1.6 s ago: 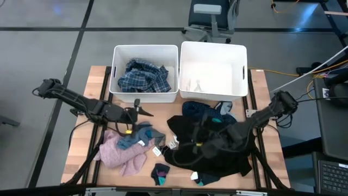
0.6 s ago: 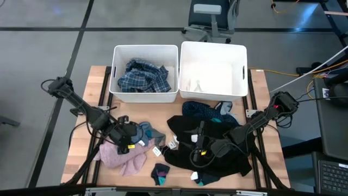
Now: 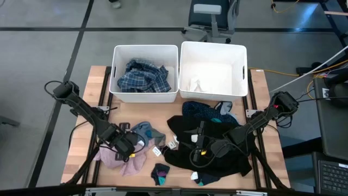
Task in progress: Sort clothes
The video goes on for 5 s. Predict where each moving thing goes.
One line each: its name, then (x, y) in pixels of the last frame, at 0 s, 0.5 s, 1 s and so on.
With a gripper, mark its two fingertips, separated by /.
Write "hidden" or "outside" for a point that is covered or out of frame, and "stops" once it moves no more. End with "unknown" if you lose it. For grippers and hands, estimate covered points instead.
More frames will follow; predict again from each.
blue sock: hidden hidden (138, 131) (144, 103) (145, 79) (151, 76) (155, 75) stops
robot's left gripper: (130, 140)/(129, 146) (132, 143)/(132, 144) (139, 128)/(139, 129) (141, 97)/(142, 97) (145, 67)/(145, 67) (154, 60)/(154, 61) (150, 64)/(154, 69) (148, 92)/(149, 100) (140, 120)/(140, 128) (136, 132)/(136, 139) (134, 136)/(134, 143)

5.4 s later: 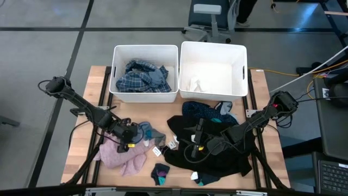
blue sock with white tag: (139, 133) (143, 133) (148, 132) (152, 112) (157, 88) (157, 81) (156, 79) (154, 77) stops
robot's left gripper: (133, 139)/(133, 141) (136, 141)/(136, 141) (148, 130)/(148, 131) (153, 105)/(153, 106) (152, 74)/(153, 74) (144, 46)/(144, 47) (147, 48)/(148, 49) (148, 56)/(149, 57) (144, 59)/(149, 65) (149, 83)/(152, 91) (147, 115)/(147, 124)

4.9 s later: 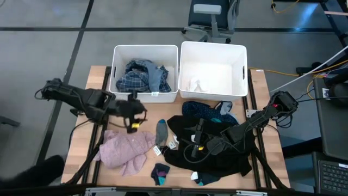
gray sock with teal toe: (162, 133) (162, 133) (162, 133) (162, 133) (162, 133) (161, 133) (160, 134) (159, 128) (156, 115) (151, 96) (145, 79)
robot's left gripper: (148, 111)/(148, 119) (149, 123)/(149, 131) (153, 130)/(153, 138) (158, 138)/(157, 145) (160, 141)/(158, 148) (159, 143)/(159, 145) (159, 144)/(159, 144) (158, 132)/(158, 132) (152, 114)/(152, 114) (143, 94)/(143, 94) (140, 69)/(140, 69)

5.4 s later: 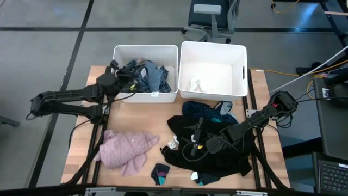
blue sock: (155, 77) (155, 77) (155, 78) (155, 81) (155, 83) stops
blue sock with white tag: (153, 77) (153, 78) (153, 79) (153, 82) (153, 85) stops
gray sock with teal toe: (140, 64) (142, 65) (143, 66) (143, 69) (144, 72) stops
white plastic bin: (145, 73) (145, 74) (145, 75) (144, 78) (144, 81) stops
robot's left gripper: (138, 64)/(139, 64) (140, 65)/(142, 67) (139, 72)/(144, 77) (147, 81)/(149, 88) (153, 124)/(151, 132) (154, 144)/(152, 151) (160, 148)/(158, 154) (166, 141)/(165, 147) (165, 142)/(164, 148) (164, 145)/(162, 152) (164, 145)/(162, 152)
robot's right gripper: (181, 137)/(184, 128) (181, 137)/(184, 127) (181, 137)/(184, 127) (181, 136)/(184, 127) (181, 136)/(184, 127) (181, 136)/(184, 127) (181, 136)/(184, 127) (182, 146)/(183, 136) (192, 168)/(192, 158) (199, 183)/(200, 174) (200, 182)/(202, 173)

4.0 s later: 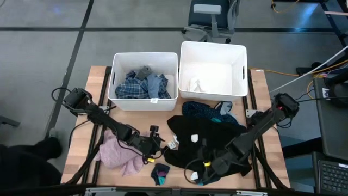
navy sock with teal toe: (206, 178) (205, 178) (204, 178) (203, 178) (192, 170) (171, 133) (158, 85) (161, 79) (161, 81) stops
robot's left gripper: (165, 142)/(164, 148) (164, 145)/(162, 152) (164, 145)/(162, 152) (163, 145)/(162, 151) (162, 146)/(161, 153) (161, 149)/(159, 156) stops
robot's right gripper: (192, 168)/(192, 158) (199, 183)/(200, 174) (200, 182)/(202, 173) (199, 177)/(199, 175) (188, 173)/(188, 173) (167, 133)/(167, 132) (157, 82)/(157, 81) (160, 67)/(161, 66) (158, 72)/(164, 65) (169, 98)/(173, 88) (189, 132)/(190, 120)

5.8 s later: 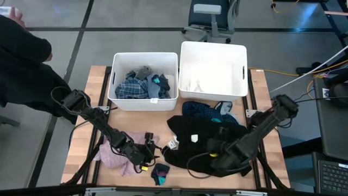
large black garment: (210, 146) (210, 146) (210, 146) (210, 146) (209, 145) (208, 137) (208, 116) (207, 88) (209, 63) (211, 59) (212, 59)
robot's left gripper: (161, 149)/(160, 156) (161, 148)/(160, 155) (161, 148)/(160, 155) (161, 148)/(160, 155) (161, 148)/(160, 155) (161, 148)/(160, 155) (162, 147)/(161, 155) (157, 135)/(156, 143) (147, 112)/(149, 120) (142, 96)/(145, 103) (143, 96)/(145, 104)
robot's right gripper: (208, 150)/(210, 140) (202, 152)/(204, 142) (192, 149)/(193, 141) (191, 142)/(191, 140) (191, 126)/(191, 125) (198, 99)/(199, 97) (213, 59)/(214, 57) (214, 20)/(216, 19) outside outside outside

